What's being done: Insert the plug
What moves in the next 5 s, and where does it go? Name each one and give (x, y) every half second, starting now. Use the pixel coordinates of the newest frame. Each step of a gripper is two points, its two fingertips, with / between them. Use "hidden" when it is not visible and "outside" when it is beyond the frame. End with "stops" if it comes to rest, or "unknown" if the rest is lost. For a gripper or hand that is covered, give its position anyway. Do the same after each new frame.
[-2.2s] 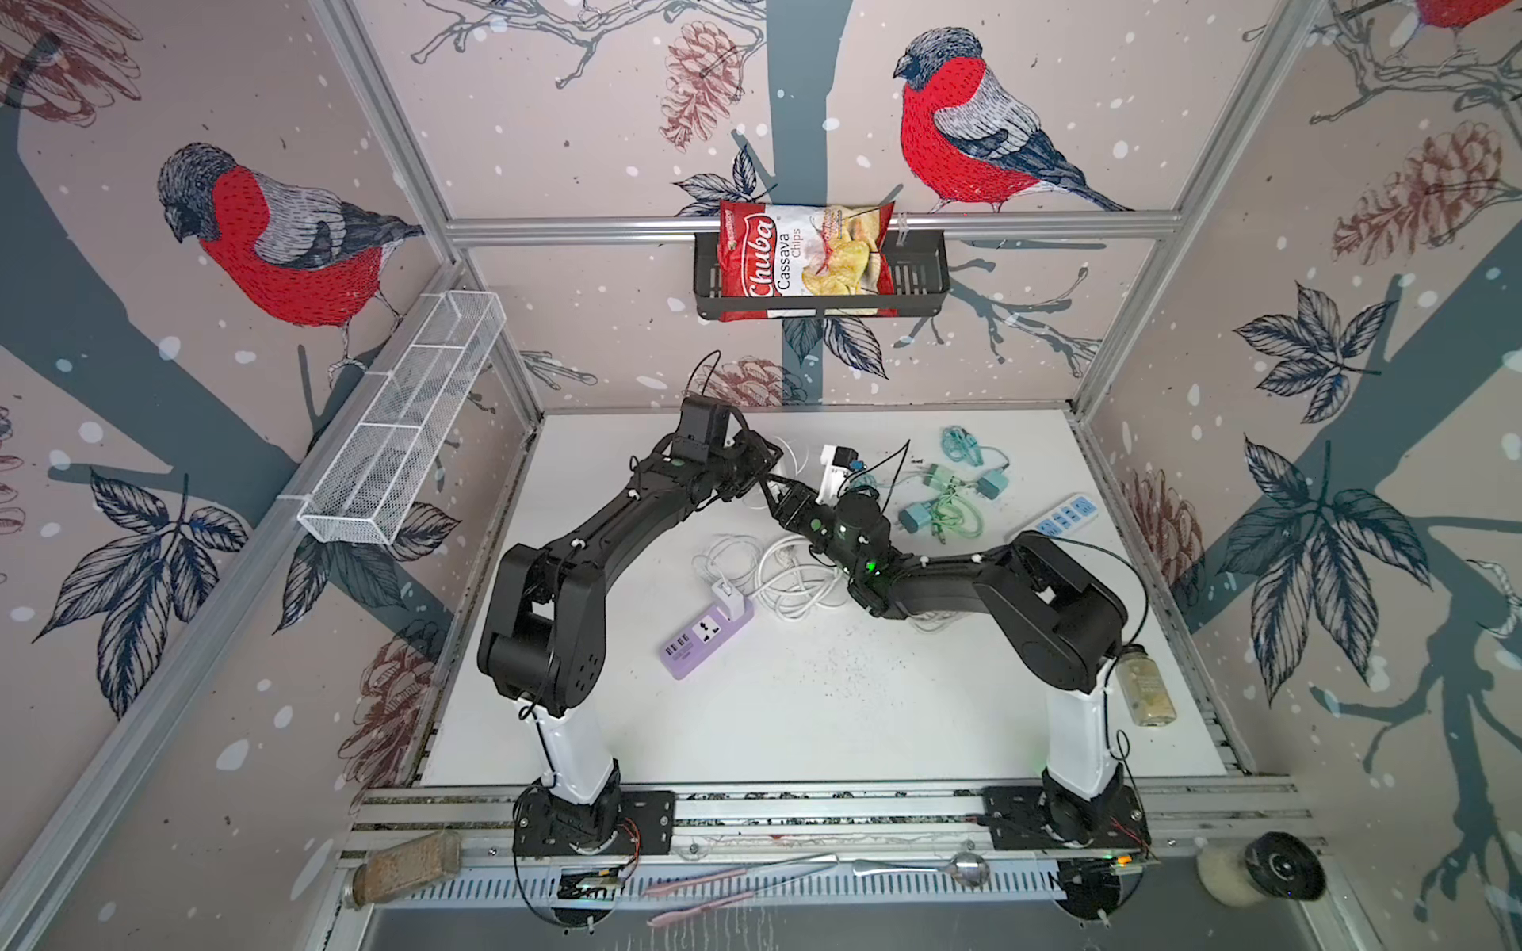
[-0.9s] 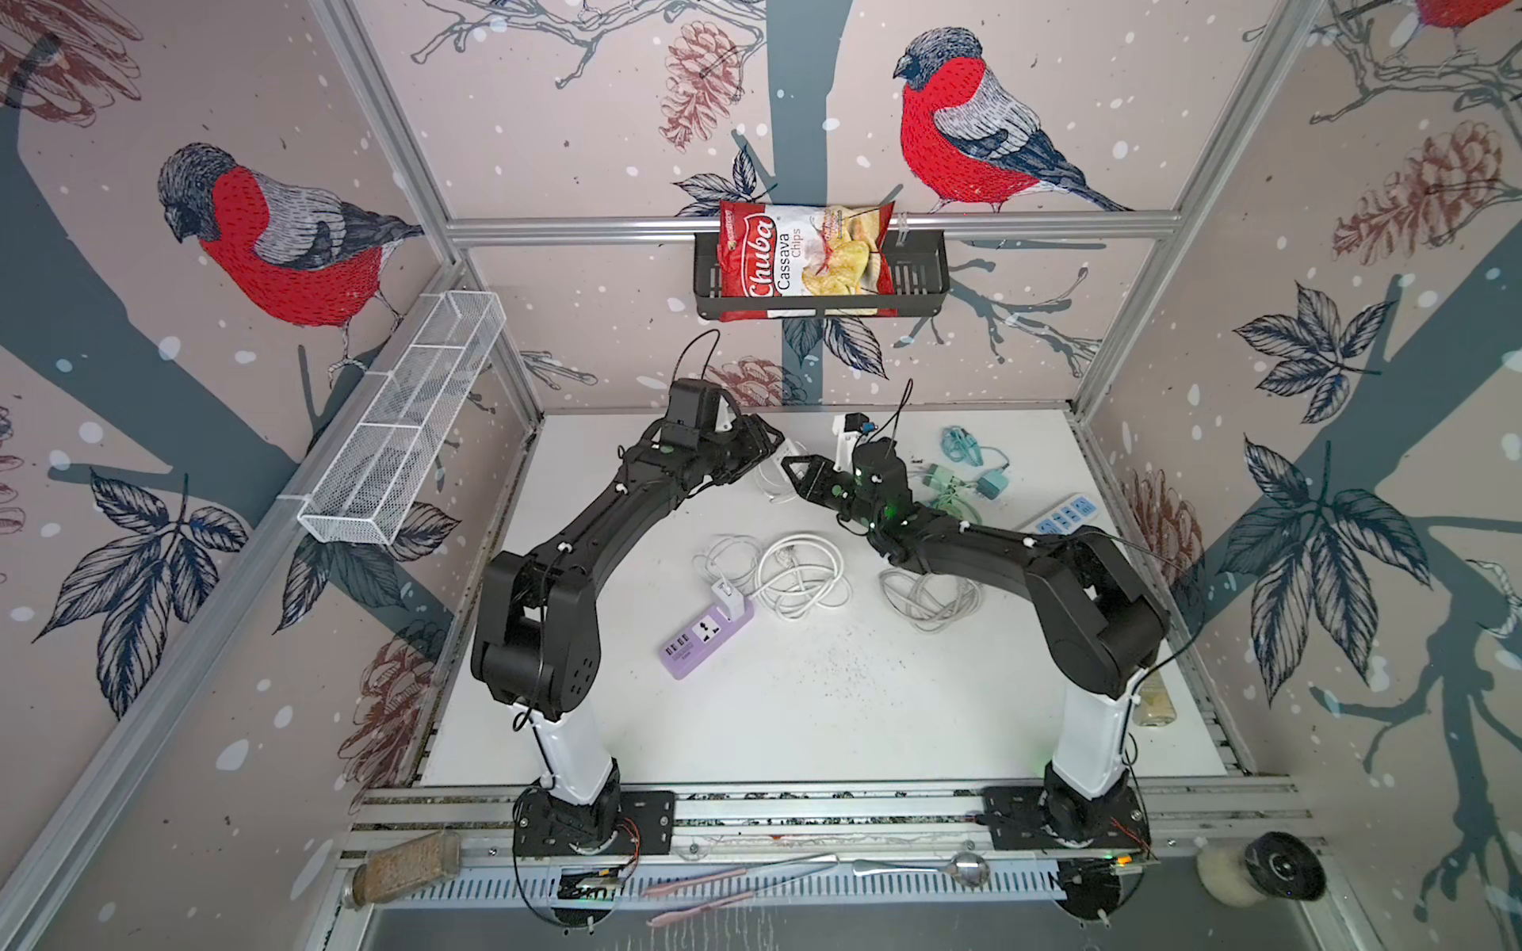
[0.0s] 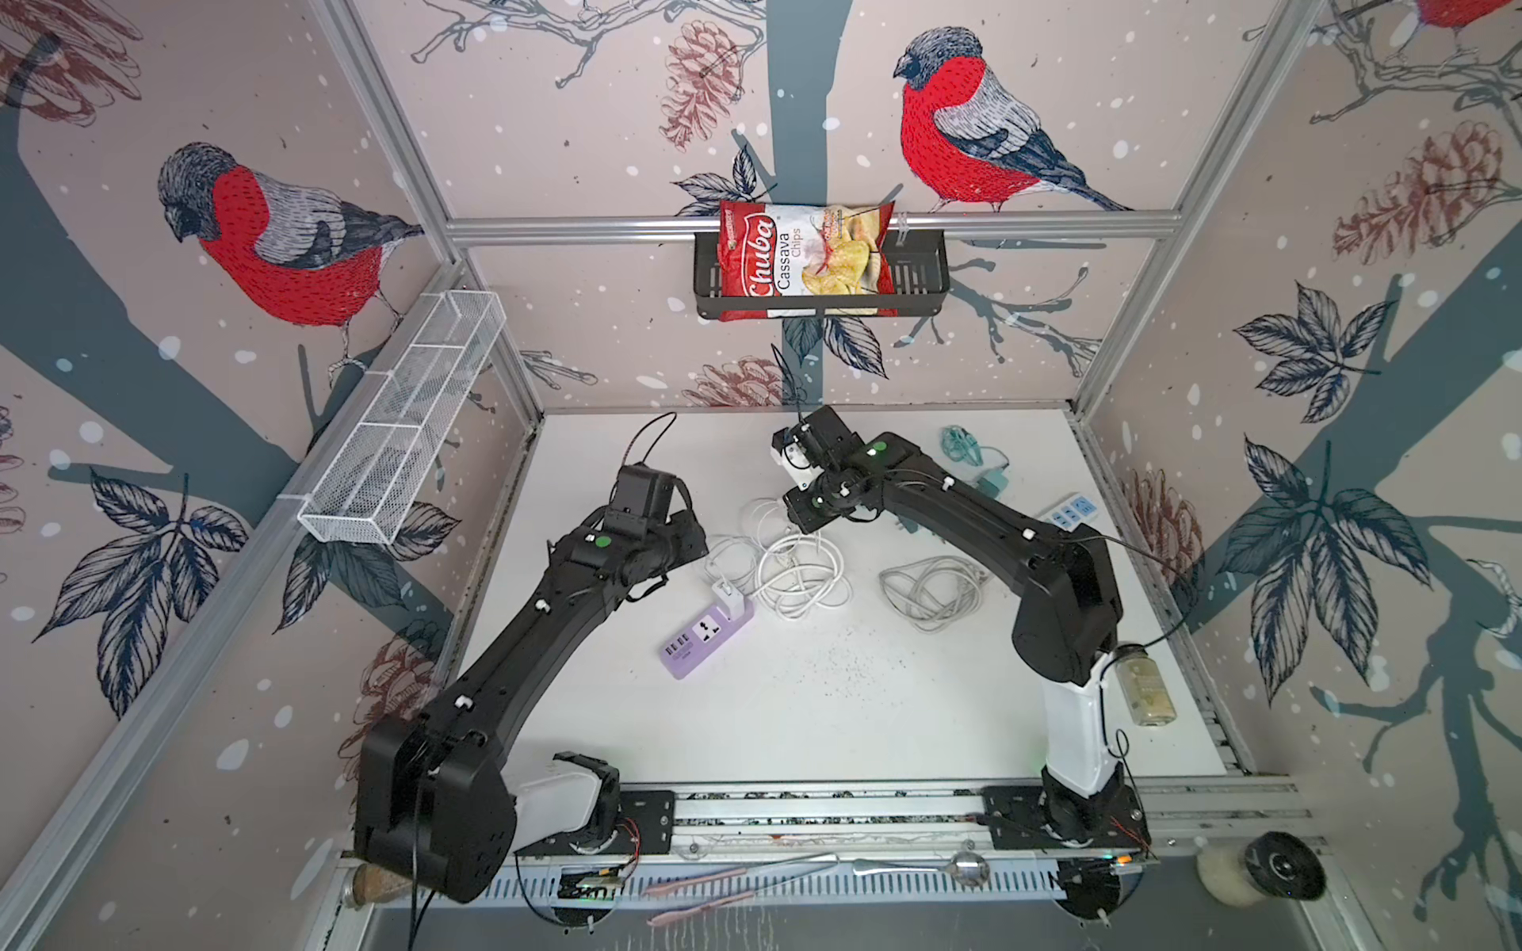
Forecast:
robot's left gripper: (672, 547)/(702, 534) (649, 626)/(673, 610) (657, 648)/(677, 634) (658, 656)/(681, 640) (658, 653)/(681, 637) (665, 633)/(688, 620) (683, 641)/(708, 634) (715, 617)/(745, 621) (736, 613)/(768, 626) (745, 608)/(776, 625) (749, 612)/(776, 628)
robot's right gripper: (789, 518)/(802, 511) (778, 553)/(789, 541) (752, 625)/(759, 609) (748, 640)/(753, 624) (761, 648)/(764, 630) (751, 647)/(754, 629) (771, 616)/(778, 601) stops

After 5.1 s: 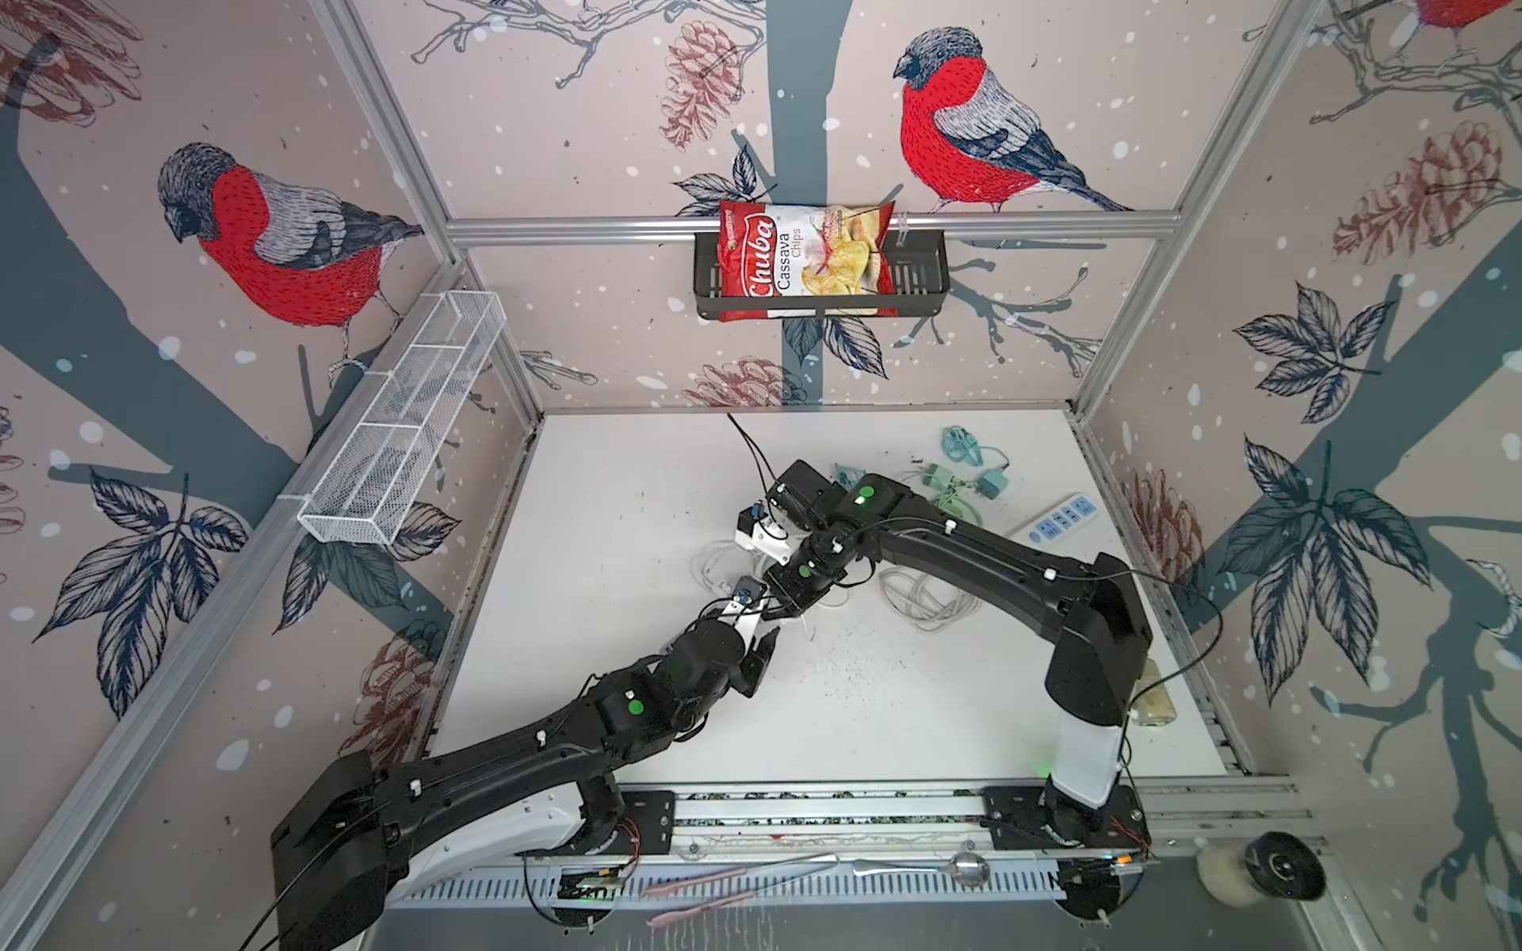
robot's left gripper: (749, 612)/(779, 630) (739, 607)/(771, 628) (739, 594)/(783, 627) (736, 590)/(779, 624) (758, 590)/(795, 632) (768, 590)/(797, 625) (777, 597)/(794, 621) (774, 593)/(796, 618) (770, 581)/(796, 604) stops

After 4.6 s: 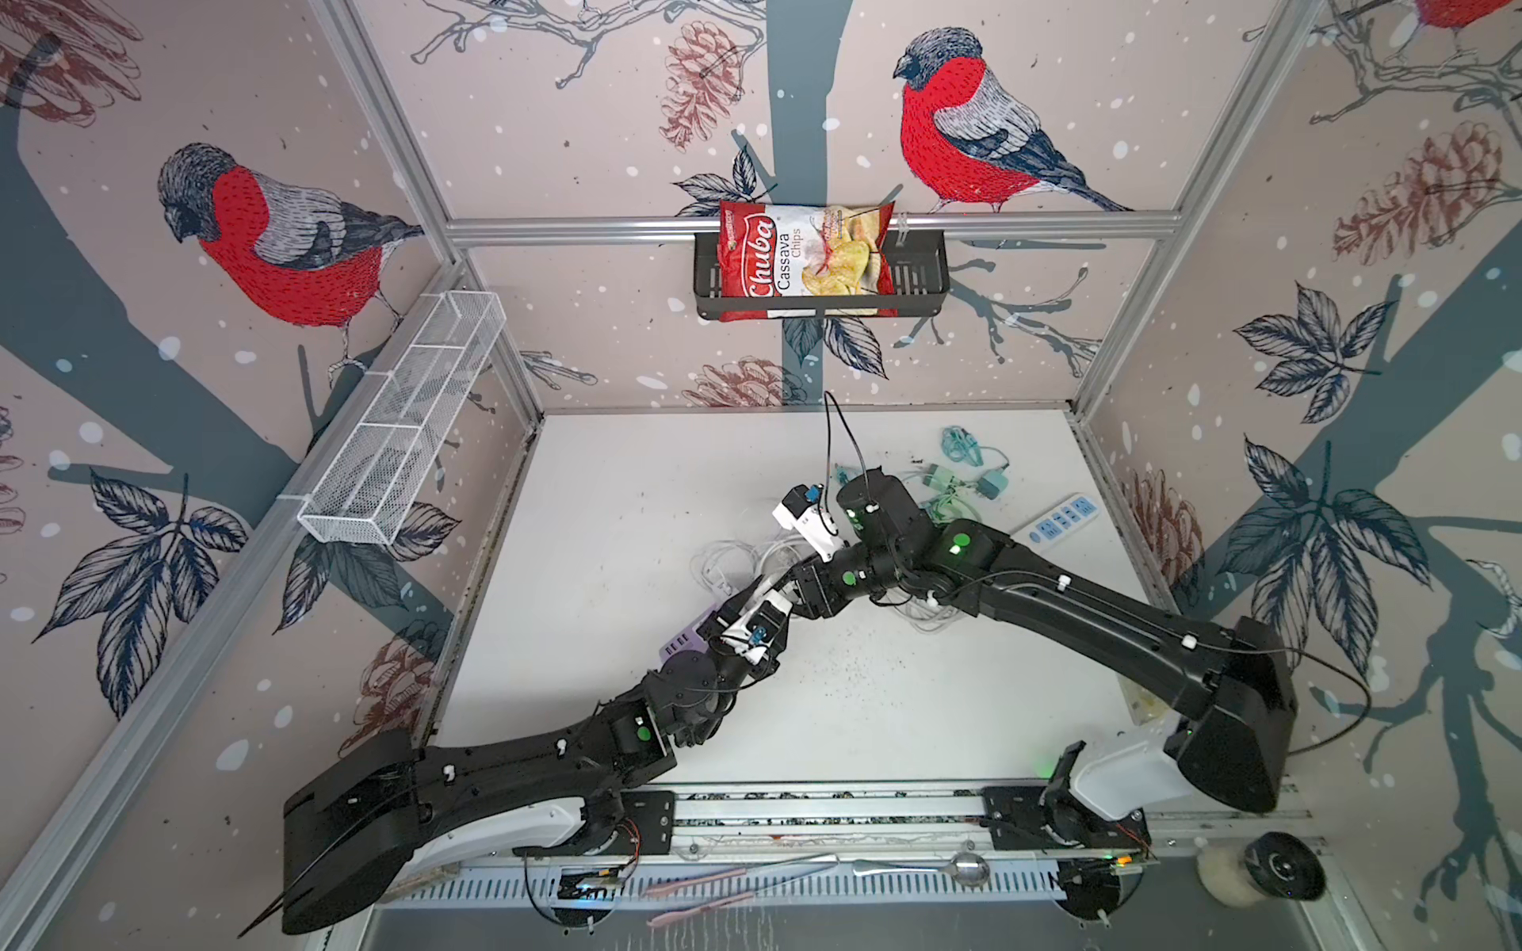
purple power strip: (706, 632) (706, 632) (706, 632) (706, 632) (706, 632) (710, 635) (714, 638) (742, 659) (781, 654) (816, 654) (816, 654)
coiled white cord: (799, 573) (799, 573) (799, 573) (799, 573) (799, 573) (799, 573) (799, 573) (801, 571) (812, 555) stops
robot's left gripper: (763, 578)/(790, 599) (761, 580)/(788, 601) (736, 563)/(784, 593) (632, 563)/(679, 558) (632, 612)/(666, 598) (631, 615)/(662, 599) (649, 628)/(671, 616) (716, 637)/(730, 631) (773, 636)/(786, 633) (794, 628)/(812, 625) (780, 629)/(797, 628)
robot's right gripper: (766, 600)/(781, 590) (767, 603)/(777, 596) (792, 566)/(804, 560) (820, 571)/(833, 566) (814, 591)/(825, 584) (822, 611)/(835, 609) (826, 596)/(840, 597) (836, 584)/(849, 584) (840, 597)/(854, 597) (834, 606)/(849, 606) (848, 628)/(865, 628)

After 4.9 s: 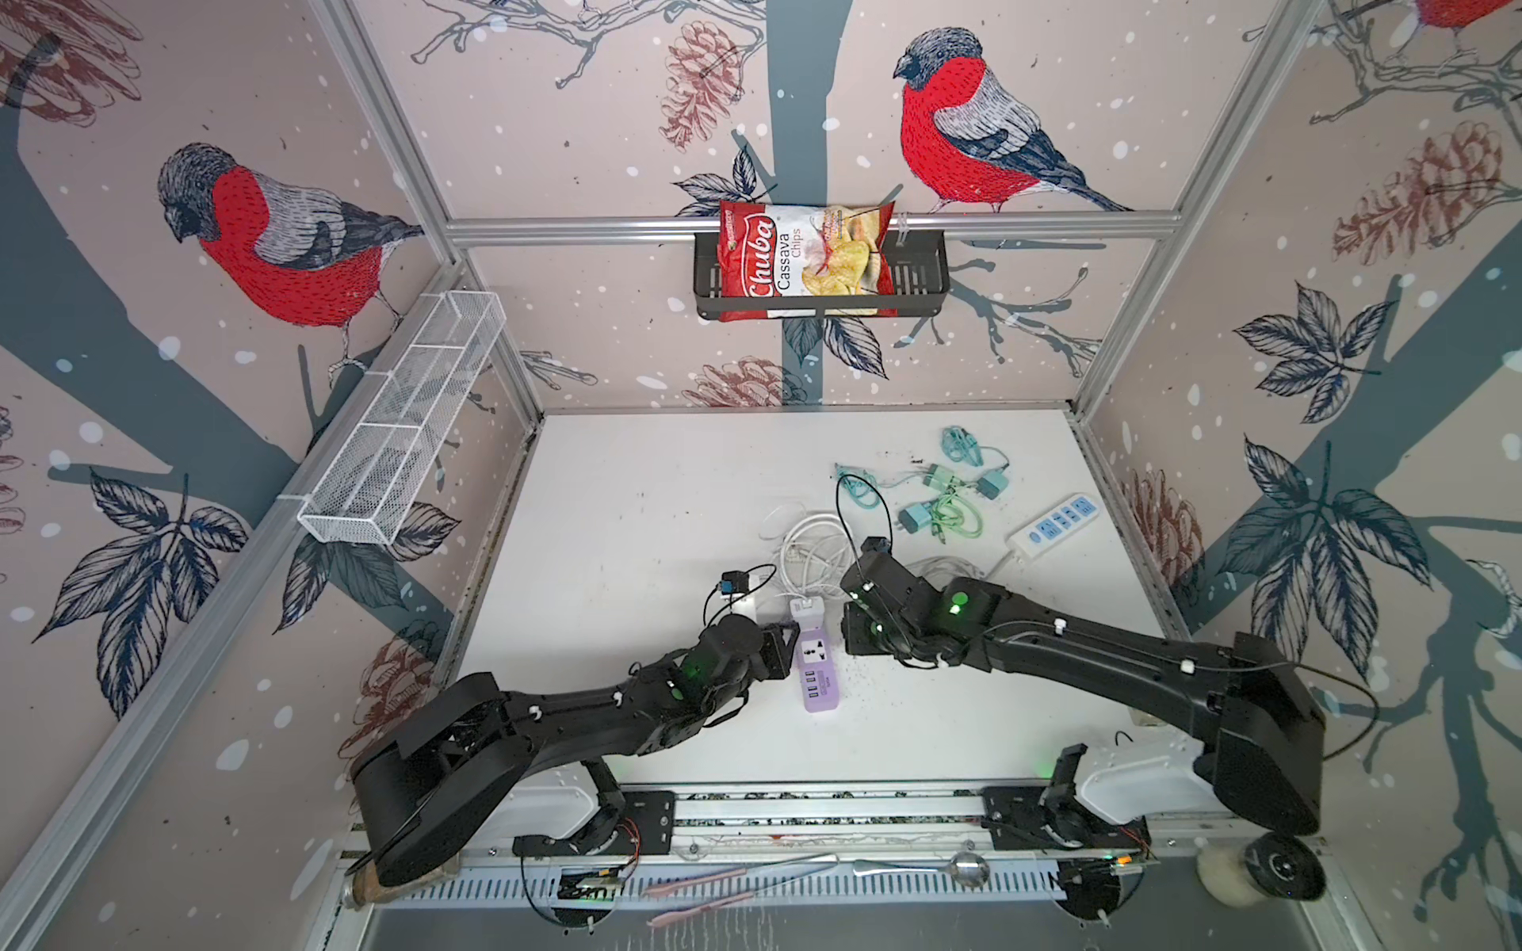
purple power strip: (816, 654) (816, 654) (816, 654) (816, 654) (816, 654) (816, 654) (807, 650) (799, 647) (718, 597) (687, 561) (680, 575)
coiled white cord: (818, 549) (818, 549) (818, 549) (818, 549) (818, 549) (818, 549) (814, 547) (811, 544) (735, 509) (704, 485) (701, 487)
robot's left gripper: (782, 629)/(798, 627) (771, 622)/(788, 622) (744, 626)/(763, 625) (742, 625)/(761, 624) (736, 622)/(756, 621) (726, 617)/(746, 615) (691, 614)/(716, 609) (671, 613)/(698, 606) (646, 612)/(677, 600) (622, 618)/(651, 603) (601, 631)/(635, 610)
robot's right gripper: (844, 626)/(860, 626) (842, 639)/(858, 638) (813, 645)/(829, 641) (822, 636)/(838, 633) (818, 640)/(834, 636) (813, 646)/(829, 642) (811, 648)/(827, 644) (796, 639)/(811, 635) (716, 589)/(731, 586) (682, 555)/(697, 551) (668, 573)/(699, 562)

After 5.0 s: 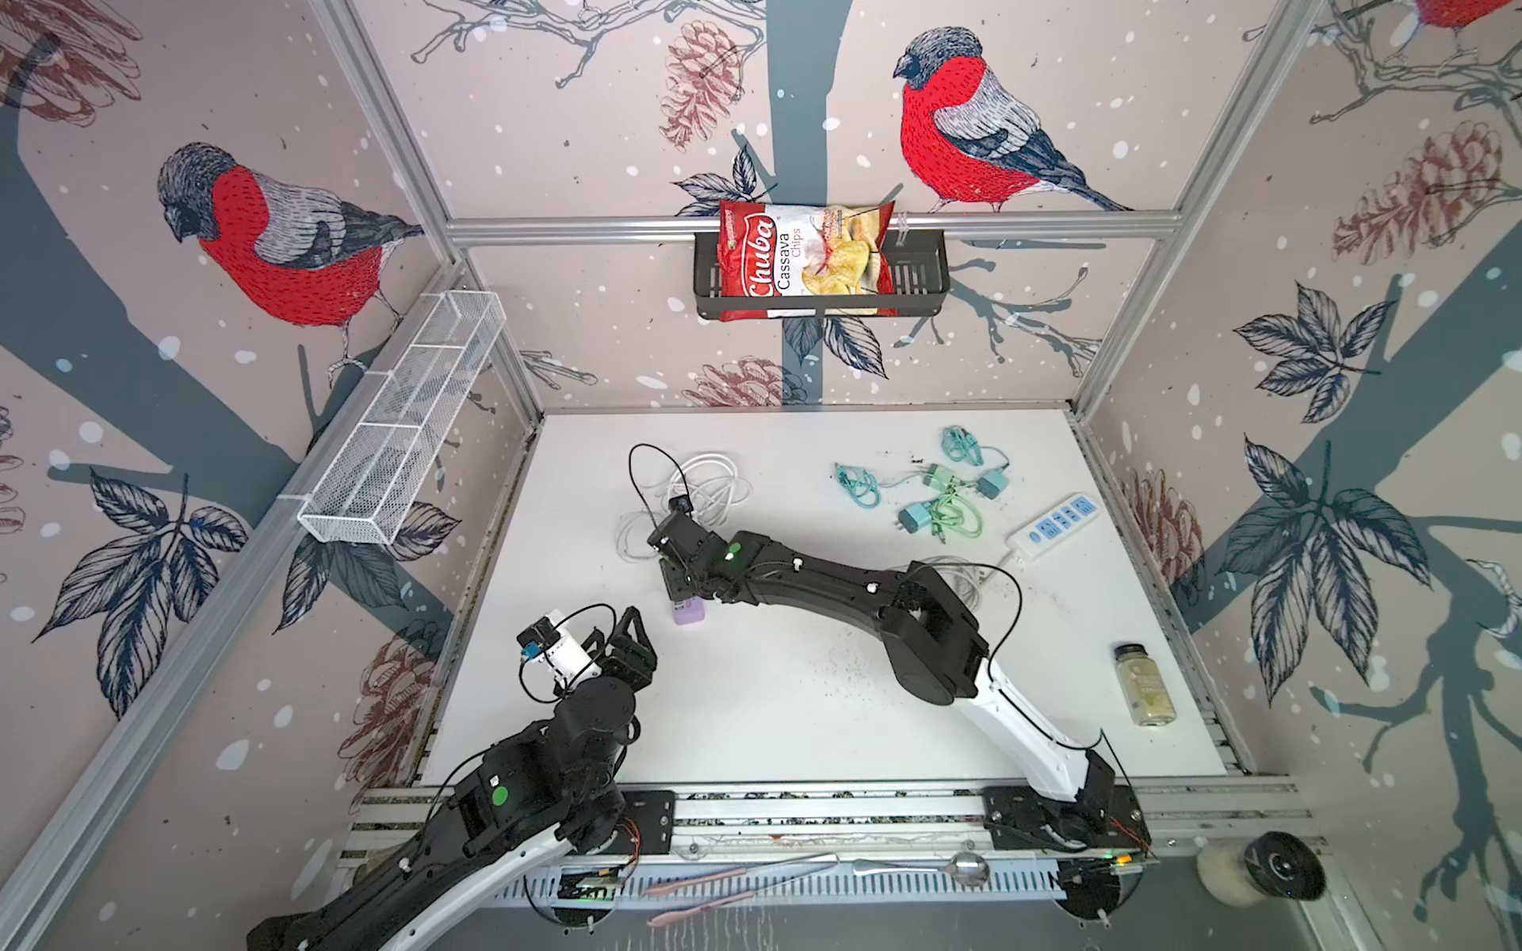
white and blue power strip: (1051, 525) (1051, 525) (1051, 525) hidden (1051, 525) (1030, 537) (977, 567) (925, 597) (900, 609) stops
coiled grey cord: (932, 590) (932, 590) (932, 590) (932, 590) (932, 590) (914, 593) (868, 603) (822, 612) (798, 616) (787, 617) (777, 618)
robot's left gripper: (601, 631)/(635, 610) (613, 620)/(660, 600) (688, 584)/(732, 575) (753, 559)/(787, 556) (729, 566)/(759, 560) (702, 571)/(729, 563) (705, 551)/(732, 545) (711, 549)/(740, 544) (731, 540)/(760, 537) (767, 512)/(799, 513) (882, 504)/(908, 515)
robot's right gripper: (668, 573)/(699, 562) (692, 569)/(729, 561) (848, 543)/(886, 548) (1045, 530)/(1081, 554) (1062, 508)/(1095, 534) (1047, 501)/(1075, 526) (1010, 533)/(1034, 551) (915, 583)/(938, 604) (866, 580)/(890, 605) (910, 566)/(942, 602) (998, 531)/(1030, 559)

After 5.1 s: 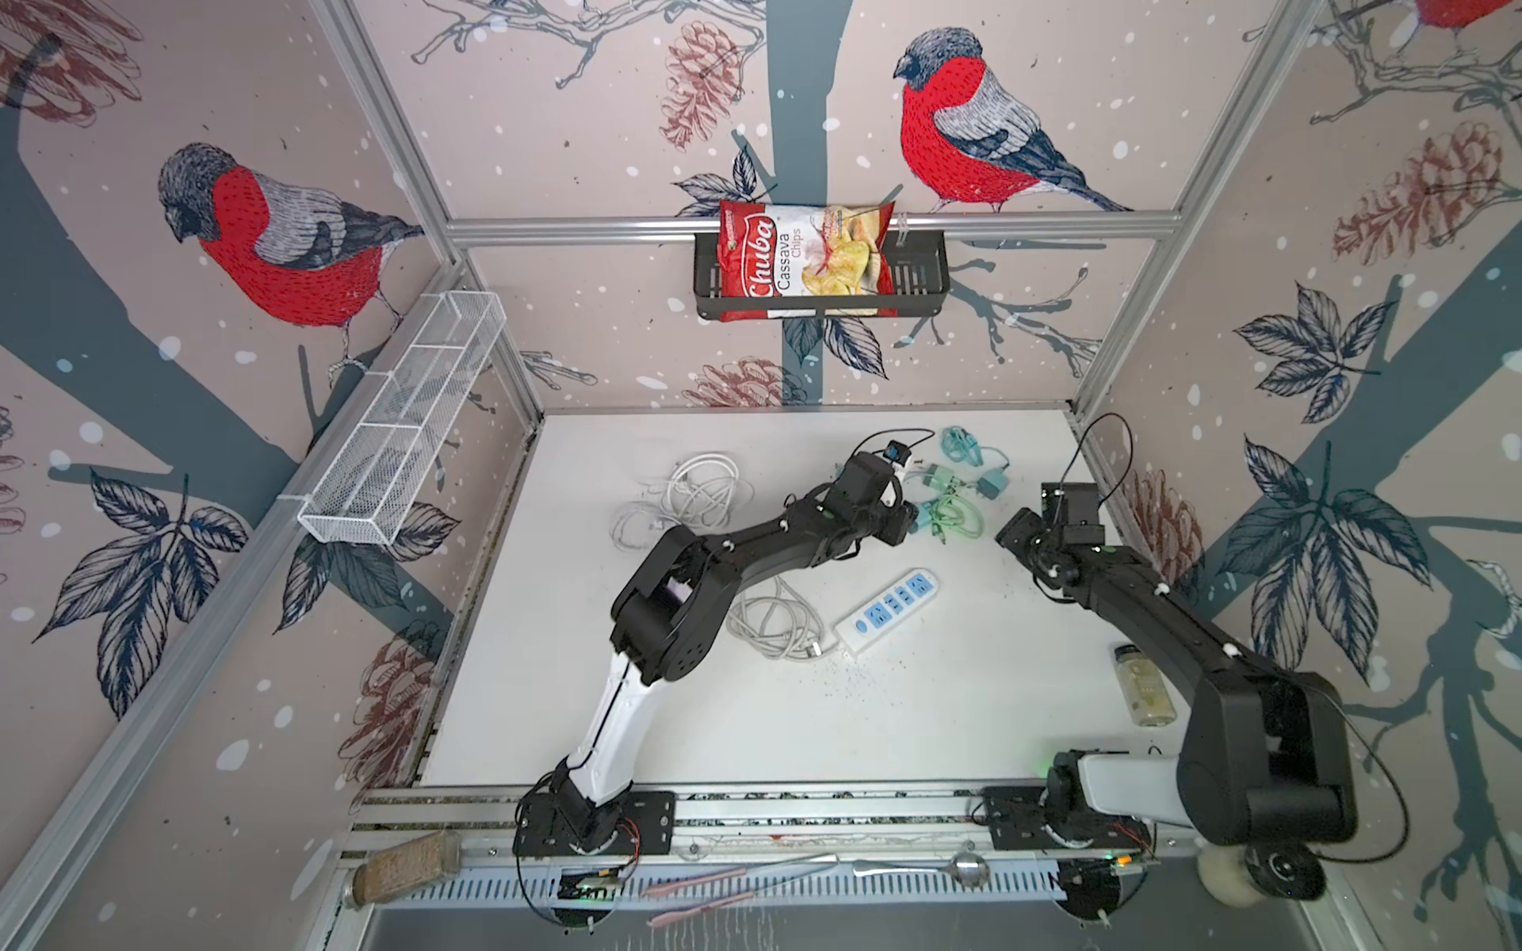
teal charger plug: (913, 516) hidden hidden hidden hidden (915, 496) (899, 522) (894, 537) stops
robot's left gripper: (893, 501)/(918, 513) (898, 512)/(920, 529) (901, 516)/(922, 533) (909, 516)/(924, 527) (905, 513)/(921, 526) (899, 501)/(917, 515) (891, 522)/(907, 538) (888, 532)/(903, 552) stops
robot's right gripper: (1008, 528)/(1039, 555) (1009, 539)/(1040, 563) (1016, 534)/(1048, 556) (1020, 536)/(1052, 558) (1015, 533)/(1046, 555) (997, 510)/(1024, 530) (936, 520)/(958, 533) (915, 524)/(940, 534) (888, 522)/(913, 529) (875, 526)/(900, 530) (879, 534)/(901, 536)

